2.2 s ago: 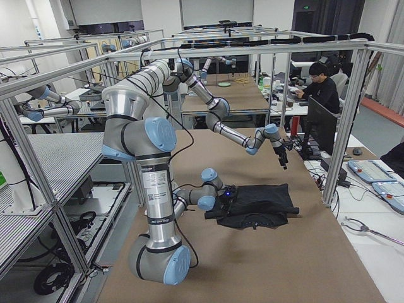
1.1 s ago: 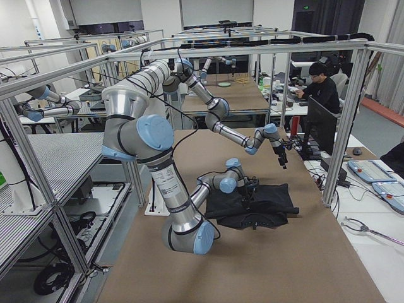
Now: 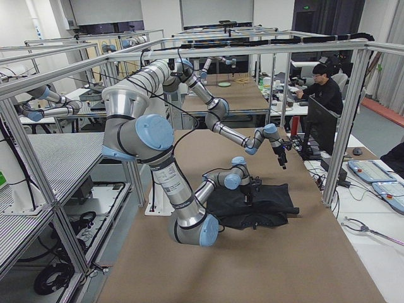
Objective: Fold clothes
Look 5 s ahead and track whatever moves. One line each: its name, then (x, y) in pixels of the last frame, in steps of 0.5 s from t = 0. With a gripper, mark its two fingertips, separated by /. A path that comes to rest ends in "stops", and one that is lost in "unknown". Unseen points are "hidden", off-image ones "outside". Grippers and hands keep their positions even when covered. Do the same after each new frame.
left gripper: (249, 208)/(249, 205) (250, 207)/(250, 205) (250, 207)/(250, 204) (251, 207)/(251, 205) (250, 208)/(250, 206) (250, 208)/(250, 206) (248, 212)/(248, 210) (246, 217)/(246, 215) (245, 222)/(245, 220) (247, 216)/(247, 213) (250, 209)/(250, 206)

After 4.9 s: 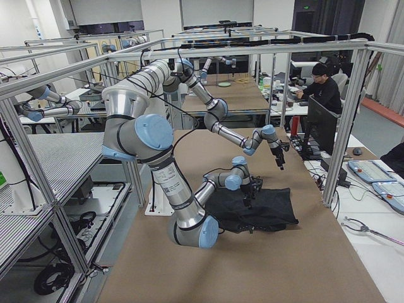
left gripper: (249, 210)/(249, 206) (254, 209)/(254, 206) (256, 214)/(256, 211) (254, 224)/(254, 221) (252, 221)/(252, 218) (249, 211)/(249, 207) (233, 211)/(234, 208) (228, 213)/(229, 210) (226, 217)/(227, 214) stops
right gripper: (282, 170)/(282, 168) (282, 170)/(281, 168) (282, 170)/(281, 168) (282, 170)/(281, 168) (282, 170)/(281, 168) (282, 170)/(281, 168) (281, 172)/(280, 169) (280, 172)/(280, 170) (280, 172)/(280, 170) (280, 172)/(280, 170) (269, 174)/(268, 171)

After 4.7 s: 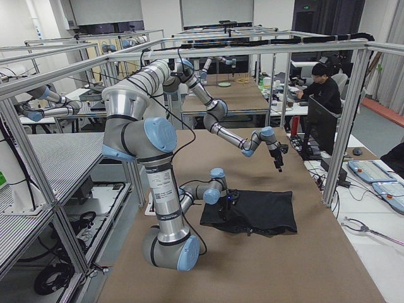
left gripper: (223, 222)/(224, 218) (227, 218)/(227, 215) (230, 214)/(230, 211) (232, 212)/(233, 208) (233, 210)/(233, 206) (233, 209)/(234, 205) (233, 209)/(234, 205) (233, 209)/(234, 205) (224, 217)/(225, 213) (212, 226)/(213, 222) (207, 229)/(208, 225)
right gripper: (280, 172)/(280, 170) (262, 174)/(262, 172) (244, 176)/(244, 174) (228, 179)/(228, 176) (215, 182)/(215, 179) (208, 185)/(209, 182) stops

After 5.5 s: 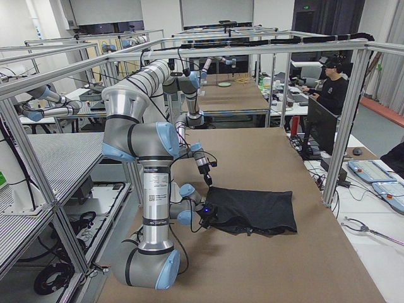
black shirt: (249, 211) (249, 211) (247, 210) (241, 207) (240, 206) (248, 207) (253, 208) (256, 210) (258, 211) stops
left gripper: (205, 229)/(206, 225) (206, 226)/(206, 223) (205, 220)/(206, 219) (204, 210)/(205, 208) (213, 204)/(214, 203) (237, 207)/(237, 206) (253, 212)/(254, 211) (261, 219)/(262, 218) (263, 219)/(264, 216) (268, 223)/(269, 219) (288, 257)/(290, 252)
right gripper: (210, 187)/(210, 185) (210, 186)/(210, 185) (211, 182)/(211, 181) (212, 172)/(212, 170) (223, 166)/(223, 165) (249, 168)/(249, 166) (266, 173)/(266, 172) (275, 182)/(275, 181) (277, 181)/(277, 179) (279, 177)/(279, 174) (276, 158)/(275, 156)

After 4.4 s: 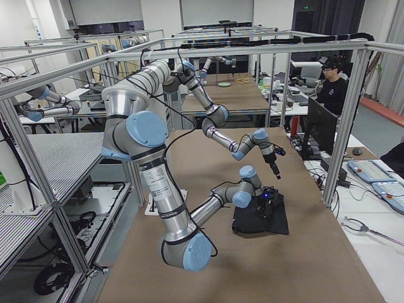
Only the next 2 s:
left gripper: (265, 219)/(266, 215) (286, 252)/(287, 248) (306, 285)/(308, 281) outside outside
right gripper: (279, 179)/(279, 177) (276, 160)/(276, 158) (273, 141)/(273, 139) (265, 127)/(264, 126) (253, 117)/(252, 115)

